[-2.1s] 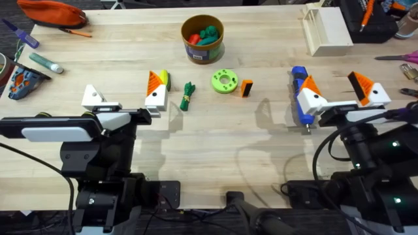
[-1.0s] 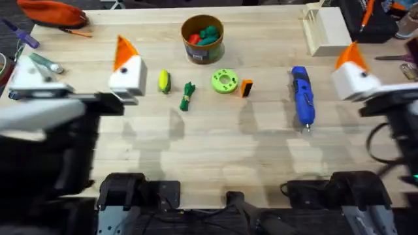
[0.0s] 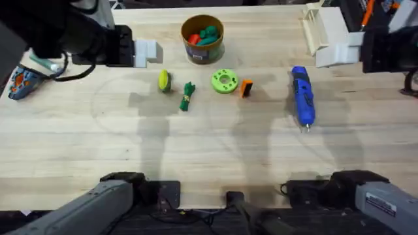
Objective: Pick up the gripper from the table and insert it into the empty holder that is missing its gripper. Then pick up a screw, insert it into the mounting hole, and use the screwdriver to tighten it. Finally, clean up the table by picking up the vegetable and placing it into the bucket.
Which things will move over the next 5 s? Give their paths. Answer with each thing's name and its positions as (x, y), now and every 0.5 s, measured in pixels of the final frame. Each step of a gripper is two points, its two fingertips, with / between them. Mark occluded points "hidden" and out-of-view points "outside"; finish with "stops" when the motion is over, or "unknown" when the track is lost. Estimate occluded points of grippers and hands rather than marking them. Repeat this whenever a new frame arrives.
left gripper: (98, 57)/(153, 63) (99, 58)/(154, 63) (100, 58)/(155, 63) (102, 59)/(156, 64) (113, 65)/(165, 71) (129, 76)/(176, 85) (148, 88)/(191, 99) (160, 92)/(201, 105) (171, 92)/(200, 106) (178, 91)/(196, 105) (170, 83)/(186, 96)
right gripper: (320, 64)/(376, 64) (315, 64)/(370, 64) (306, 66)/(361, 66) (287, 69)/(342, 70) stops

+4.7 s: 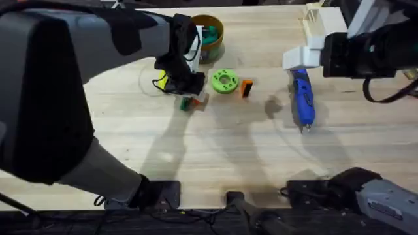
left gripper: (179, 91)/(195, 104) (163, 78)/(181, 90) (147, 68)/(171, 78) (128, 68)/(177, 79) (112, 70)/(182, 81) (112, 65)/(182, 77) (78, 24)/(161, 24) (60, 25)/(144, 10) (79, 44)/(155, 35) (90, 51)/(162, 47) (97, 55)/(166, 53)

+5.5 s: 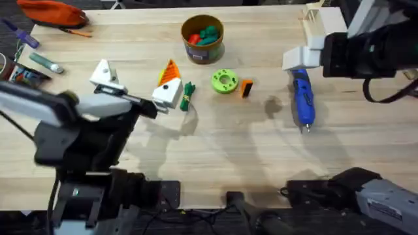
left gripper: (104, 59)/(171, 59) (118, 73)/(181, 78) (131, 75)/(191, 86) (163, 86)/(212, 117) (170, 89)/(216, 127) (176, 92)/(219, 136) stops
right gripper: (287, 69)/(342, 70) (287, 69)/(342, 70) (287, 69)/(342, 70) (287, 69)/(342, 70) (287, 69)/(342, 70) (287, 69)/(342, 70) (287, 69)/(342, 70) (287, 69)/(342, 70) (287, 67)/(341, 69) (285, 64)/(338, 66) (268, 67)/(317, 68)

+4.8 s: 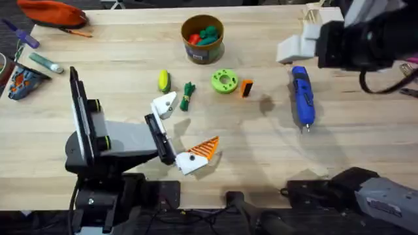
orange gripper fingertip with black pad: (246, 88) (246, 88) (246, 88) (246, 88) (246, 88) (246, 88) (246, 88) (246, 88) (248, 83) (243, 55) (233, 74)
right gripper: (282, 63)/(335, 64) (246, 74)/(289, 73) (234, 81)/(272, 76) (232, 86)/(269, 81) (232, 90)/(261, 87) (235, 90)/(257, 87) (240, 90)/(252, 88) (242, 89)/(251, 88) (243, 85)/(252, 84) (238, 54)/(246, 59) (234, 72)/(239, 77)

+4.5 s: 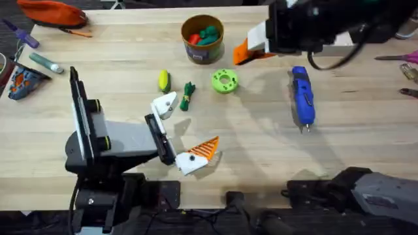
orange gripper fingertip with black pad: (243, 55) (233, 74) (222, 92) (220, 98) (218, 97) (212, 100) (206, 103) (199, 102) (195, 103) (192, 106) (191, 107)
right gripper: (238, 54)/(246, 59) (234, 72)/(239, 77) (230, 91)/(233, 95) (230, 96)/(232, 100) (228, 94)/(230, 100) (221, 96)/(224, 104) (214, 98)/(218, 105) (208, 98)/(212, 104) (204, 98)/(207, 105) (201, 101)/(205, 107) (199, 101)/(203, 108)

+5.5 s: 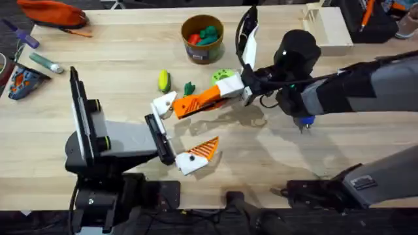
orange gripper fingertip with black pad: (189, 106) (187, 106) (184, 104) (179, 104) stops
right gripper: (197, 101)/(202, 107) (195, 100)/(200, 107) (191, 98)/(196, 106) (186, 98)/(191, 105) (183, 98)/(189, 106) (183, 97)/(188, 105) (183, 97)/(188, 105) (183, 97)/(188, 105) (183, 97)/(188, 105) (182, 94)/(190, 105) (180, 90)/(193, 105)

